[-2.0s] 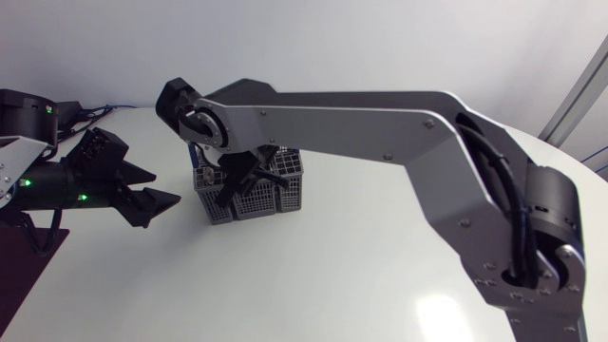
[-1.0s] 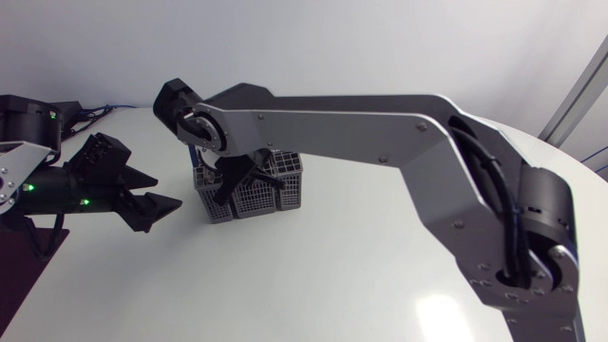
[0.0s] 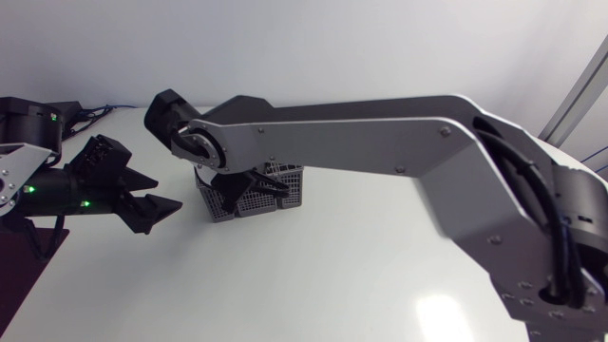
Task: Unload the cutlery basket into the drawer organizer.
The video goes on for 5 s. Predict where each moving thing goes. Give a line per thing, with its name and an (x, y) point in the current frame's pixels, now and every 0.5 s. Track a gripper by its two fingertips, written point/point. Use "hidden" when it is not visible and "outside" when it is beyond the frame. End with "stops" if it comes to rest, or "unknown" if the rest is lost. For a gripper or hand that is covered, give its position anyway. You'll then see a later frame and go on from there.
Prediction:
metal teaspoon: hidden hidden hidden hidden (374, 171) (449, 188) (516, 202) (554, 203) (561, 209) (567, 205) (567, 197)
robot's left gripper: (160, 189)/(184, 213) (158, 187)/(183, 212) (158, 186)/(184, 211) (166, 186)/(191, 214) (176, 190)/(200, 218) (179, 191)/(204, 220) (179, 192)/(205, 221) (180, 193)/(205, 222) (185, 194)/(211, 224) stops
robot's right gripper: (265, 163)/(265, 163) (261, 156)/(261, 156) (272, 142)/(272, 142) (308, 126)/(308, 126) (395, 154)/(395, 154) (469, 171)/(469, 171) (525, 179)/(525, 179) (558, 183)/(557, 182) (566, 192)/(566, 192) (569, 190)/(568, 190) (573, 171)/(573, 171)

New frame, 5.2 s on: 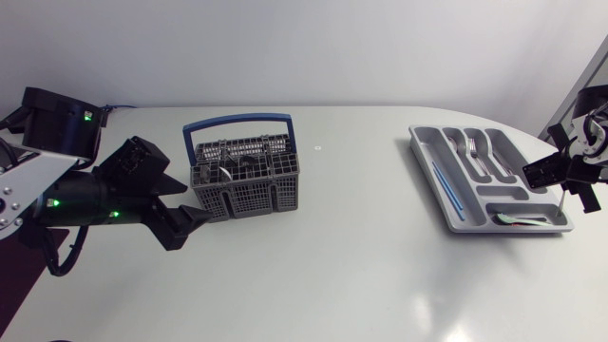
metal teaspoon: (564, 195) (531, 211) (518, 218) stops
robot's left gripper: (187, 195)/(214, 225) (187, 195)/(214, 225) (187, 195)/(214, 225) (186, 193)/(213, 224) (185, 179)/(215, 204) (193, 166)/(228, 179) (199, 179)/(239, 180) (221, 202)/(259, 188) (215, 197)/(252, 171) (206, 187)/(241, 159) (203, 183)/(230, 163)
robot's right gripper: (564, 178)/(564, 178) (530, 192)/(529, 192) (506, 203)/(506, 202) (507, 196)/(507, 179) (478, 169)/(484, 152) (430, 169)/(438, 154) (402, 175)/(412, 161) (397, 187)/(408, 172) (392, 196)/(402, 180) (384, 201)/(394, 184) (374, 205)/(384, 188)

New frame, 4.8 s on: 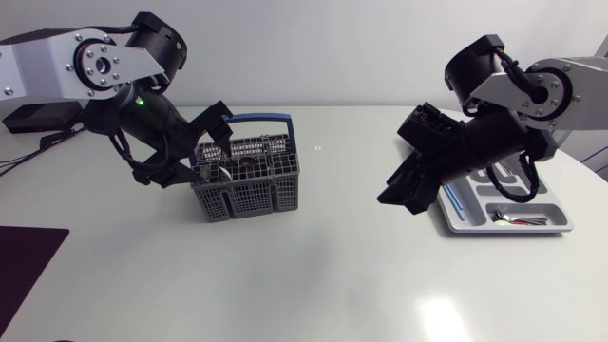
white spoon: (226, 181) (226, 181) (226, 181) (226, 181) (226, 181) (226, 181) (225, 177) (222, 169) (232, 168) (250, 172) (268, 176)
robot's left gripper: (200, 184)/(232, 160) (209, 180)/(231, 164) (218, 185)/(236, 172) (217, 183)/(232, 173) (220, 182)/(231, 174) (225, 179)/(231, 175) (227, 177)/(228, 176) (221, 161)/(221, 160) (217, 149)/(218, 148) (212, 135)/(213, 134) (260, 163)/(261, 162)
robot's right gripper: (377, 204)/(388, 187) (370, 208)/(380, 191) (368, 208)/(379, 191) (367, 210)/(377, 193) (367, 210)/(378, 193) (368, 212)/(378, 195) (367, 214)/(378, 196) (364, 216)/(374, 198) (363, 224)/(373, 205) (364, 220)/(375, 200) (360, 233)/(373, 201)

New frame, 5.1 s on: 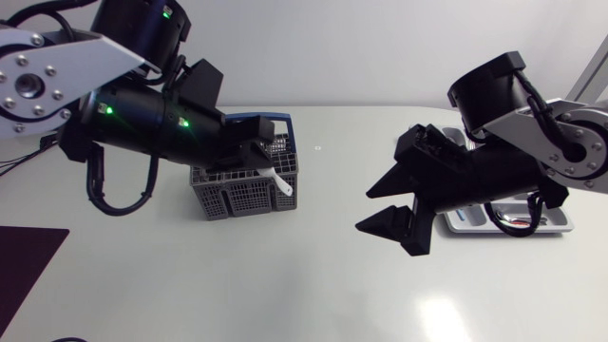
white spoon: (272, 177) (316, 227) (323, 242) (328, 254) (341, 251) (386, 234) (462, 209) (517, 199) (523, 201) (516, 216) (516, 219)
robot's left gripper: (270, 173)/(272, 173) (314, 227)/(315, 228) (321, 246)/(322, 247) (320, 251)/(321, 252) (289, 197)/(328, 210) (235, 152)/(277, 144) (214, 156)/(259, 154) (201, 157)/(247, 158) (187, 173)/(233, 171) (177, 174)/(226, 170) (173, 180)/(223, 175)
robot's right gripper: (355, 232)/(367, 198) (332, 263)/(334, 217) (326, 265)/(324, 243) (323, 259)/(322, 255) (328, 265)/(328, 265) (383, 234)/(383, 234) (457, 216)/(457, 215) (513, 204)/(513, 204) (521, 206)/(521, 206) (527, 212)/(529, 201) (503, 203)/(505, 183)

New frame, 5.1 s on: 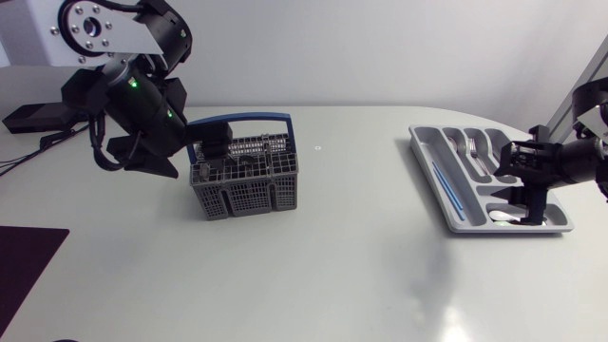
metal spoon: (249, 171) (249, 171) (249, 171) (249, 171) (249, 171) (249, 171) (249, 171) (249, 170) (247, 166) (245, 161) (242, 157)
robot's left gripper: (174, 181)/(223, 176) (178, 170)/(225, 163) (199, 157)/(243, 159) (211, 149)/(250, 167) (228, 142)/(245, 179) (235, 150)/(242, 185) (238, 150)/(243, 173) (244, 157)/(245, 166) (245, 161)/(245, 163) (244, 156)/(244, 156) (237, 138)/(237, 138)
robot's right gripper: (491, 200)/(494, 179) (414, 190)/(419, 167) (383, 189)/(387, 165) (371, 194)/(376, 169) (370, 197)/(375, 173) (368, 194)/(373, 170) (365, 198)/(370, 175) (364, 201)/(368, 179) (364, 201)/(368, 179) (364, 198)/(369, 176) (370, 198)/(375, 173)

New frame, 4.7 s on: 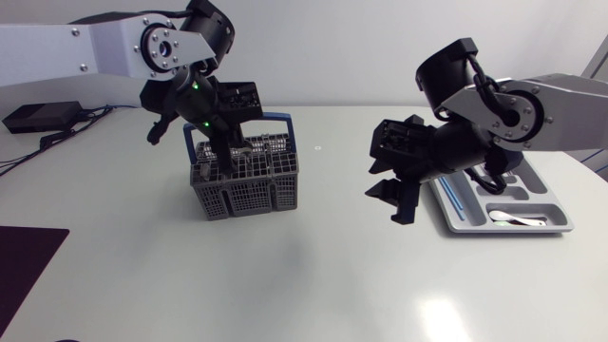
metal spoon: (244, 158) (241, 157) (238, 157) (238, 162) (237, 161) (249, 149) (273, 150) (309, 168) (318, 175) (325, 181) (325, 182)
robot's left gripper: (243, 151)/(243, 151) (234, 137)/(234, 137) (231, 145)/(231, 145) (226, 149)/(226, 149) (225, 150)/(225, 150) (218, 132)/(218, 132) (253, 136)/(254, 136) (289, 160)/(289, 160) (299, 168)/(300, 168) (304, 172)/(304, 172) (302, 170)/(308, 173)
robot's right gripper: (366, 198)/(371, 175) (373, 200)/(378, 174) (371, 206)/(375, 179) (371, 207)/(375, 180) (370, 208)/(375, 180) (365, 212)/(370, 184) (354, 203)/(364, 175) (328, 195)/(339, 173) (312, 193)/(321, 174) (315, 191)/(318, 185) (317, 186)/(318, 186)

